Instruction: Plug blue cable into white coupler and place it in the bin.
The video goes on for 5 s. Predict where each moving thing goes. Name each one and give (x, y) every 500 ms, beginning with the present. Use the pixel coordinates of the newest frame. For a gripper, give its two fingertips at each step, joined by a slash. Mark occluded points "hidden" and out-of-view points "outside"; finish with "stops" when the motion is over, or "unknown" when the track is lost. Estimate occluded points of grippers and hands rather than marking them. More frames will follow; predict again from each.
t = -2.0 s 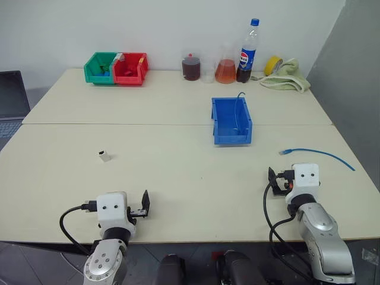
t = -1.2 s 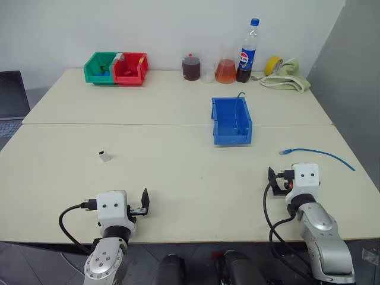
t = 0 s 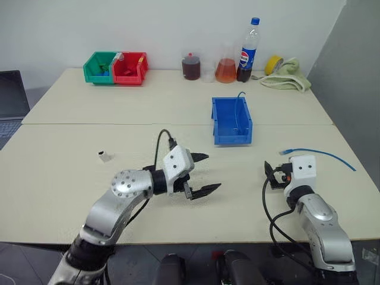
blue network cable: (319, 153) (319, 152) (317, 151) (316, 151) (314, 150) (312, 149) (310, 149) (309, 150) (301, 154) (284, 157) (235, 175)
white coupler: (104, 156) (102, 157) (100, 158) (100, 158) (99, 159) (99, 159) (98, 160) (98, 160) (96, 160) (93, 162) (97, 159)
left gripper: (210, 156)/(222, 183) (224, 153)/(232, 181) (230, 152)/(238, 181) (228, 155)/(237, 184) (227, 156)/(236, 185) (226, 157)/(235, 186) (225, 157)/(234, 185) (223, 157)/(233, 185) (213, 164)/(224, 191) (191, 179)/(202, 205) (154, 200)/(171, 222)
right gripper: (265, 160)/(299, 159) (271, 146)/(294, 134) (281, 143)/(288, 120) (288, 158)/(289, 136) (287, 157)/(288, 136) (286, 157)/(287, 137) (280, 154)/(281, 140) (276, 152)/(277, 145) (268, 150)/(269, 147) (252, 151)/(253, 148) (201, 172)/(202, 169)

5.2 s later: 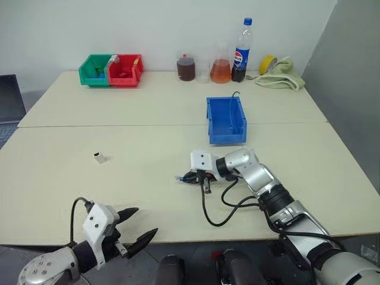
blue network cable: (215, 182) (210, 181) (210, 181) (213, 181) (212, 181) (212, 181) (213, 182) (213, 176) (216, 127) (225, 88) (240, 86)
left gripper: (140, 208)/(159, 228) (138, 206)/(158, 225) (140, 199)/(159, 219) (143, 177)/(158, 198) (155, 177)/(165, 195) (167, 177)/(172, 192) (174, 180)/(175, 188) (174, 175)/(175, 180) (182, 149)/(183, 151) (192, 129)/(193, 131) (200, 131)/(201, 133)
right gripper: (181, 180)/(182, 178) (178, 183)/(180, 173) (189, 185)/(190, 163) (208, 184)/(207, 159) (213, 185)/(213, 159) (217, 185)/(220, 159) (219, 186)/(223, 159) (218, 186)/(222, 160) (215, 165)/(222, 148) (214, 139)/(221, 133) (209, 127)/(215, 127)

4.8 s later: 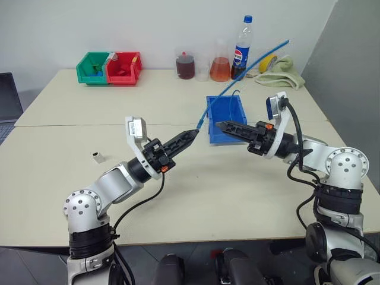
blue network cable: (236, 80) (245, 95) (247, 99) (247, 100) (248, 100) (249, 100) (249, 102) (249, 101) (245, 101) stops
left gripper: (198, 129)/(199, 131) (204, 135)/(205, 137) (203, 138)/(204, 140) (203, 141)/(205, 143) (204, 143)/(205, 145) (204, 147)/(205, 148) (180, 166)/(186, 169) (108, 189)/(131, 196) (77, 173)/(112, 170) (80, 167)/(112, 163) (83, 162)/(113, 157)
right gripper: (215, 124)/(220, 124) (201, 131)/(207, 131) (205, 131)/(209, 132) (206, 132)/(209, 134) (206, 135)/(209, 137) (206, 138)/(208, 139) stops

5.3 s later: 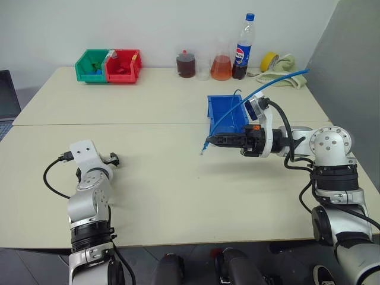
blue network cable: (247, 99) (247, 99) (247, 99) (248, 99) (249, 100) (250, 107) (252, 114) (249, 129) (237, 149) (225, 158) (221, 161)
left gripper: (85, 158)/(113, 153) (87, 158)/(109, 155) (90, 159)/(106, 156) (99, 156)/(107, 155) (124, 155)/(132, 156) (151, 170)/(157, 174) (178, 184)/(181, 192) (194, 192)/(196, 202) (194, 190)/(196, 200) stops
right gripper: (206, 139)/(208, 140) (206, 139)/(209, 140) (207, 138)/(209, 140) (207, 138)/(210, 140) (209, 140)/(211, 141) (210, 147)/(213, 147) (212, 154)/(214, 153) (207, 164)/(209, 162) (196, 176)/(197, 173) (193, 181)/(194, 178) (191, 182)/(193, 179)

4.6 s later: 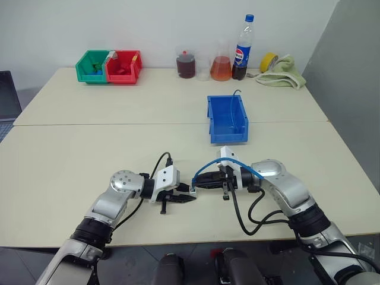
blue network cable: (223, 159) (221, 162) (218, 164) (219, 169) (218, 173) (220, 176) stops
left gripper: (195, 188)/(197, 198) (194, 188)/(196, 198) (193, 188)/(195, 198) (193, 190)/(195, 200) (193, 191)/(195, 201) (193, 191)/(195, 201) (193, 191)/(195, 201) (193, 191)/(195, 201) (193, 191)/(195, 201) (190, 189)/(191, 207) (186, 186)/(188, 213)

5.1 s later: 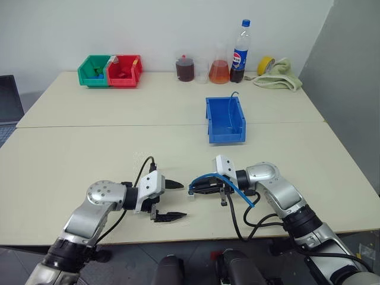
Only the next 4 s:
blue network cable: (218, 176) (231, 146) (239, 114) (238, 100) (235, 95) (227, 100) (219, 104) (221, 107) (222, 107)
white coupler: (191, 195) (202, 179) (216, 156) (225, 136) (230, 128) stops
left gripper: (184, 186)/(187, 214) (180, 183)/(189, 210) (178, 178)/(193, 202) (182, 176)/(197, 199) (183, 175)/(198, 198) (183, 175)/(198, 199) (182, 176)/(197, 199) (181, 177)/(196, 200) (179, 179)/(194, 202)
right gripper: (189, 189)/(191, 186) (203, 168)/(204, 165) (217, 142)/(219, 140) (226, 124)/(228, 122) (229, 116)/(231, 114) (226, 117)/(230, 115) (224, 118)/(228, 116) (222, 115)/(227, 112) (221, 106)/(227, 104)

